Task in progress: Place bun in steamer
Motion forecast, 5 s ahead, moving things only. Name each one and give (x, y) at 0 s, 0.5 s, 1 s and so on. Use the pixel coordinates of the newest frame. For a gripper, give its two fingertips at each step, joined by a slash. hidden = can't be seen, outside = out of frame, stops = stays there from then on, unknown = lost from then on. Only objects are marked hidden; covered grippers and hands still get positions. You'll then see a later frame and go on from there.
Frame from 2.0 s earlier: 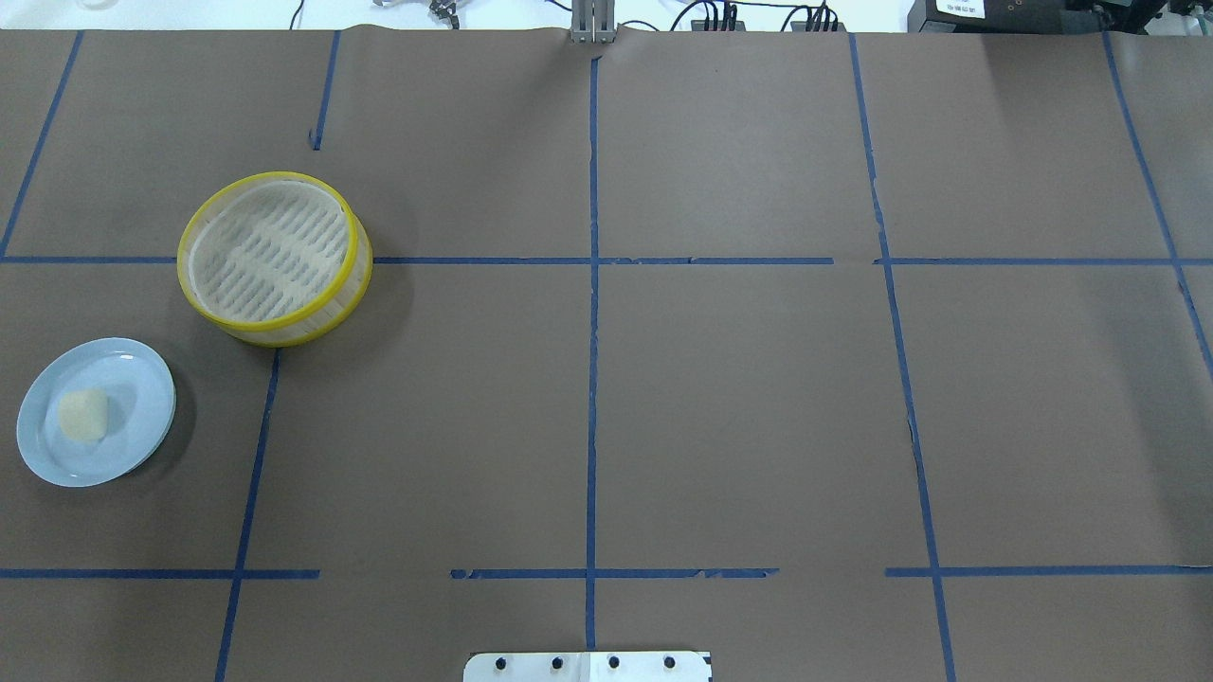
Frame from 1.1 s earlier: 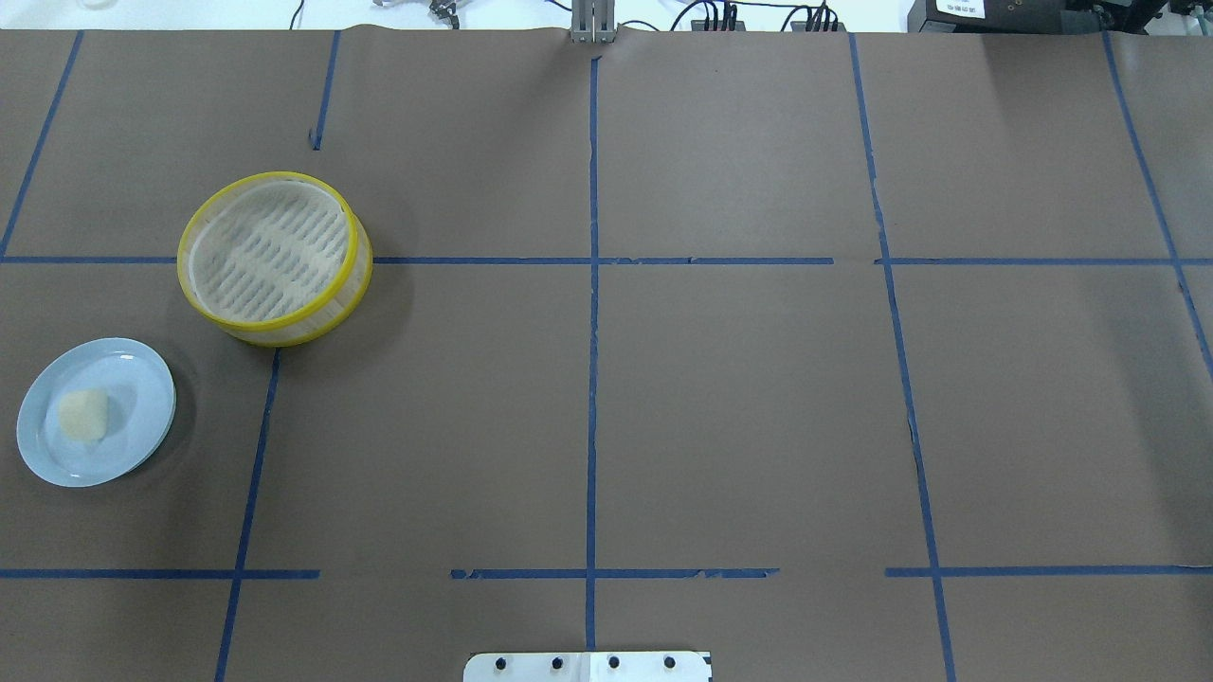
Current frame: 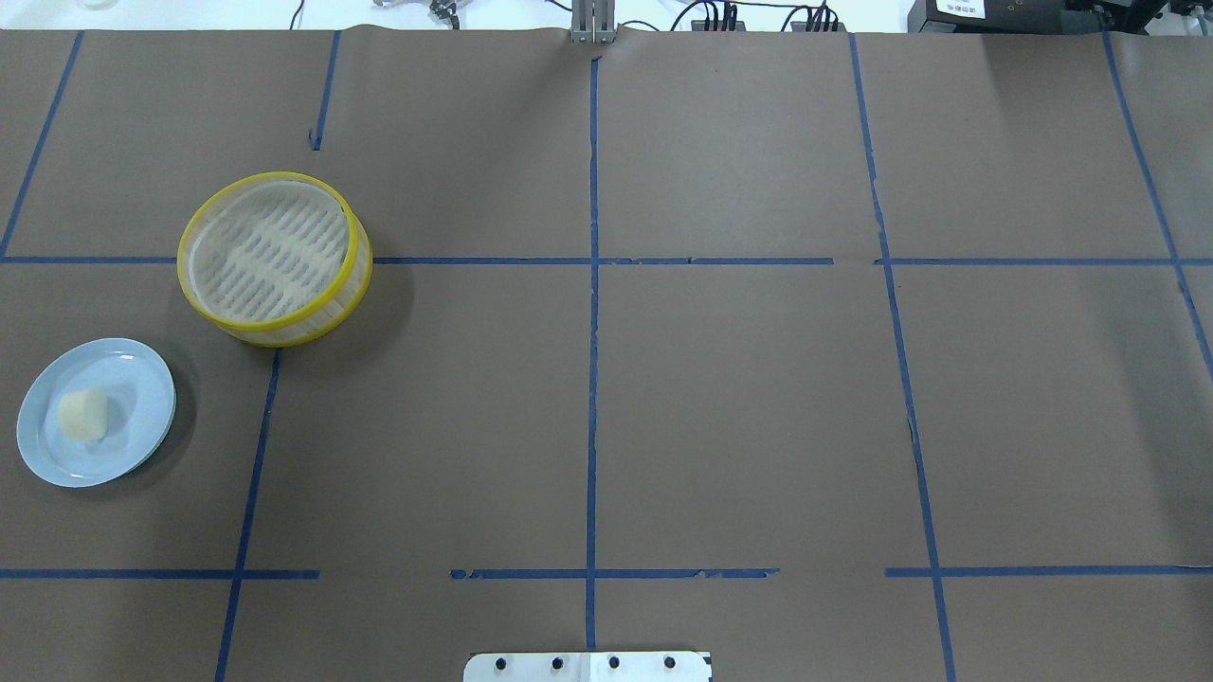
white bun: (83, 415) (83, 415) (83, 415) (83, 415) (83, 415) (83, 415) (79, 410) (73, 402) (67, 395) (33, 293) (82, 217)
robot's left gripper: outside outside/(26, 370) (12, 389)/(86, 383) (35, 400)/(108, 397) (39, 405)/(111, 403) (52, 411)/(107, 410) (76, 412)/(91, 411) (79, 407)/(93, 406) (67, 395)/(81, 395) (5, 293)/(22, 294) (72, 203)/(89, 205)

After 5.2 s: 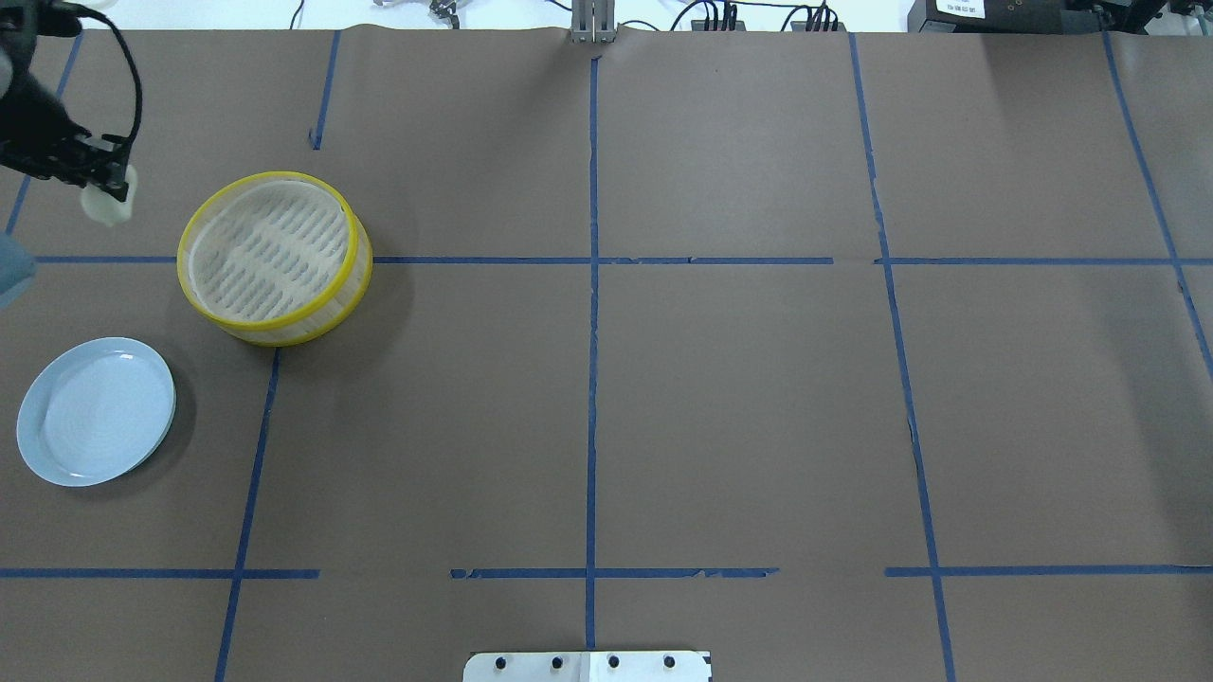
white bun: (108, 195) (225, 231) (250, 248) (259, 253) (267, 259) (275, 265) stops
robot's left gripper: (118, 190)/(136, 191) (226, 227)/(241, 228) (244, 246)/(260, 246) (252, 252)/(268, 252) (257, 255)/(275, 256) (256, 261)/(287, 263) (241, 253)/(300, 258) (192, 190)/(265, 195) (17, 100)/(102, 125) outside outside

